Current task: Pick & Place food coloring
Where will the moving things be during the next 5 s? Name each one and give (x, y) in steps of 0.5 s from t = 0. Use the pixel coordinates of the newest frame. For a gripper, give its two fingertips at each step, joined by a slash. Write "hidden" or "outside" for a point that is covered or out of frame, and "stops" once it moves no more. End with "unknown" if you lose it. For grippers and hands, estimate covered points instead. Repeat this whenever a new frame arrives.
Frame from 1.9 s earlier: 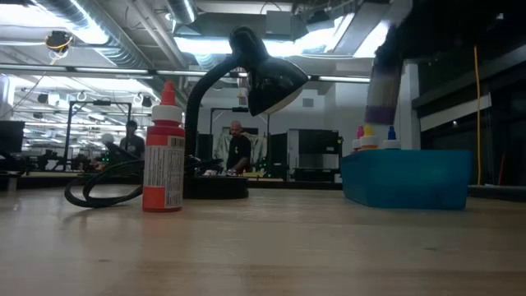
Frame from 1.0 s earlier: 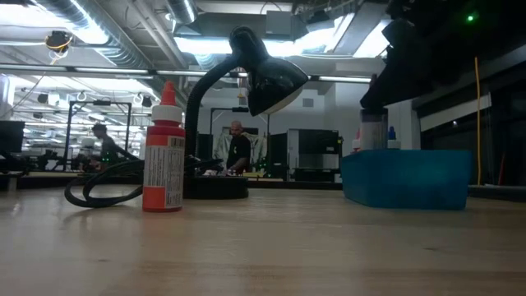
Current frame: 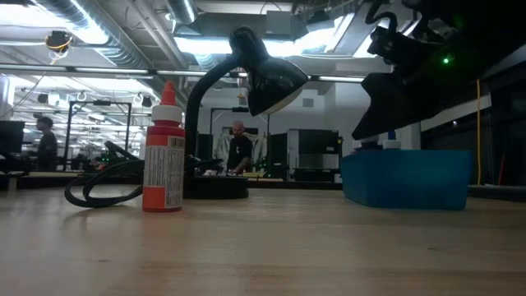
red food coloring bottle: (164, 153) (164, 153) (164, 153) (164, 153) (164, 153) (164, 153) (164, 153) (164, 153) (164, 153) (167, 148) (170, 141)
robot's left gripper: outside outside outside (136, 200)/(189, 211) (107, 213)/(167, 228) (17, 130)/(57, 129) (26, 176)/(76, 169) (105, 184)/(149, 177) (135, 187)/(178, 183) (151, 189)/(191, 187) (159, 202)/(192, 203)
robot's right gripper: (350, 131)/(362, 127) (343, 99)/(358, 94) (335, 12)/(347, 19) outside outside stops

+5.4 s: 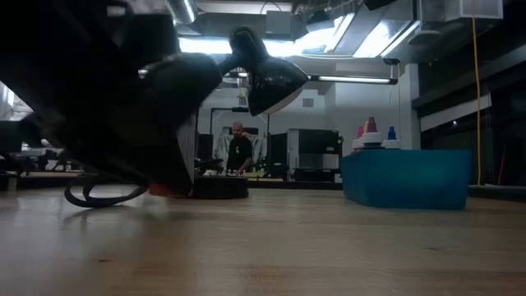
red food coloring bottle: (173, 135) (230, 87) (287, 39) (335, 0) (349, 2) (364, 4) (377, 37) (382, 83) (364, 98) (368, 112) (377, 131)
robot's left gripper: (170, 187)/(190, 188) (211, 107)/(230, 102) outside outside outside outside (176, 32)/(200, 25) outside outside outside outside
robot's right gripper: outside/(364, 1) outside outside outside outside outside outside (362, 51)/(367, 50) (347, 68)/(356, 68) (350, 74)/(360, 75) (354, 84)/(365, 84)

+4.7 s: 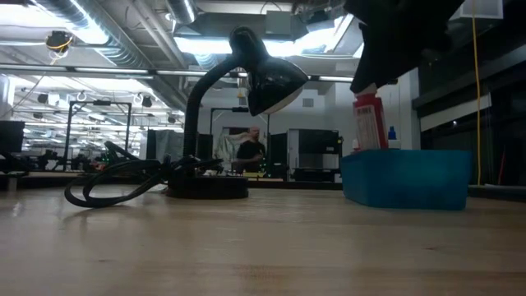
red food coloring bottle: (370, 118) (381, 139) (385, 160) stops
robot's right gripper: (350, 85)/(360, 85) (363, 94)/(374, 95) (367, 124)/(380, 124) (360, 105)/(386, 104) (357, 18)/(378, 15) outside outside outside outside outside outside

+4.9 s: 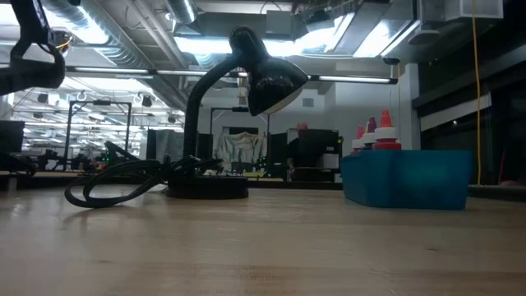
robot's left gripper: outside (118, 21)/(111, 3) (108, 39)/(110, 27) (99, 49)/(106, 38) (91, 52)/(101, 41) (88, 59)/(99, 49) (97, 55)/(105, 45) (87, 62)/(97, 50) (82, 65)/(93, 49) (102, 56)/(106, 35) (107, 38)/(110, 18)
robot's right gripper: outside outside outside outside outside/(382, 10) (383, 29)/(374, 52) (374, 36)/(365, 59) (367, 49)/(359, 69) (368, 53)/(360, 74) (368, 55)/(360, 75) (370, 58)/(361, 77)

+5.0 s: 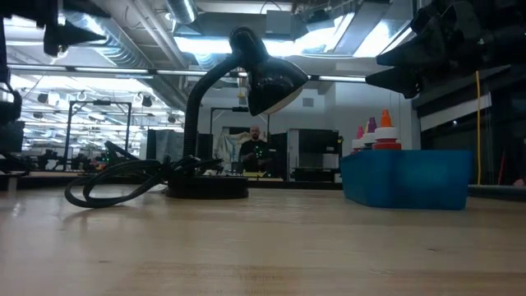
robot's left gripper: (107, 38)/(110, 18) outside outside outside outside (143, 35)/(127, 19) (150, 66)/(142, 56) (151, 71)/(146, 61) stops
robot's right gripper: (370, 58)/(361, 77) (370, 58)/(361, 78) (371, 57)/(361, 78) (371, 60)/(362, 81) (373, 58)/(363, 80) (373, 58)/(363, 81) (375, 59)/(364, 82) (391, 25)/(375, 50) (418, 8)/(400, 36) (422, 23)/(401, 50) (419, 58)/(401, 80)

